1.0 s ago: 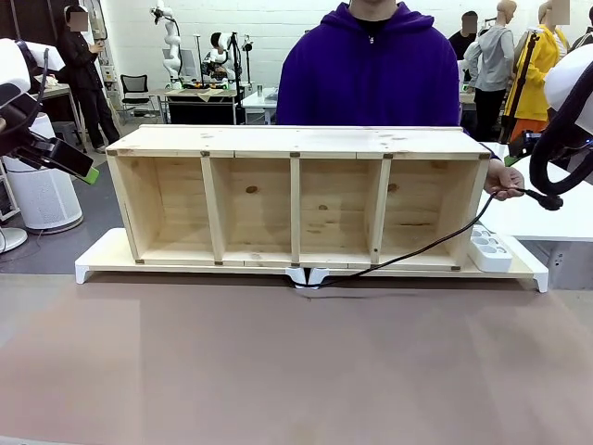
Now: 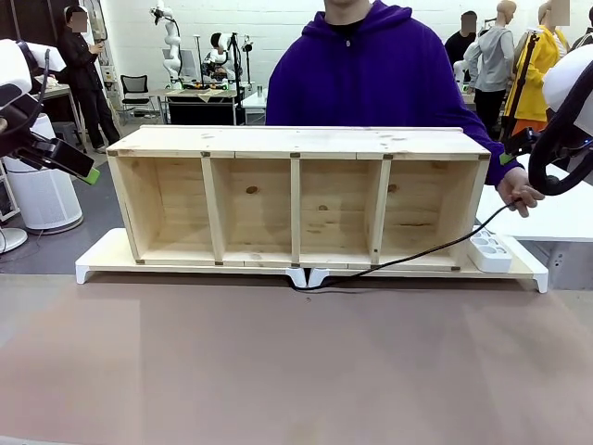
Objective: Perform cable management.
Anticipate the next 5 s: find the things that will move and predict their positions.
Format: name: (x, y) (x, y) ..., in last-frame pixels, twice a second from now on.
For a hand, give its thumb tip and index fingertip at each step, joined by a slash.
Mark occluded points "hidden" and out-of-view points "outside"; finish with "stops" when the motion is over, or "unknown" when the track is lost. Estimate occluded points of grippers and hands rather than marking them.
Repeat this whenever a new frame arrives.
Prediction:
black power cable with plug: (430, 249) (438, 271) (445, 293) (443, 308) (445, 315) (448, 326) (457, 347) (460, 355) stops
human hand: (533, 205)/(543, 197) (544, 214)/(555, 215) (554, 223)/(567, 233) (562, 232)/(560, 247) (576, 238)/(569, 252) outside (490, 226)/(500, 233) (485, 237)/(494, 245) stops

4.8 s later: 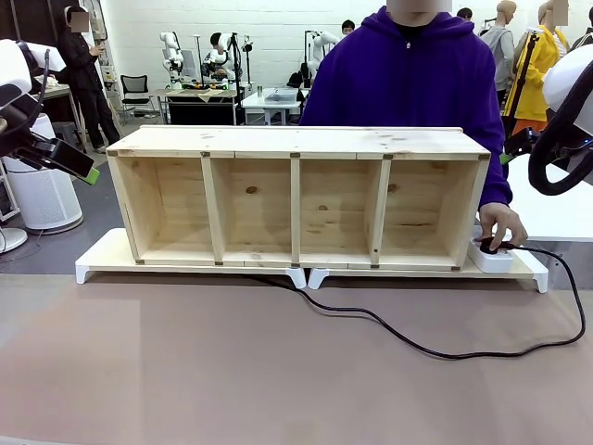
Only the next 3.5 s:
human hand: (482, 239)/(491, 249) (487, 238)/(494, 249) (489, 238)/(496, 248) (488, 238)/(497, 248) (488, 240)/(495, 251) (488, 240)/(499, 247) (486, 227)/(497, 229) (482, 204)/(487, 206)

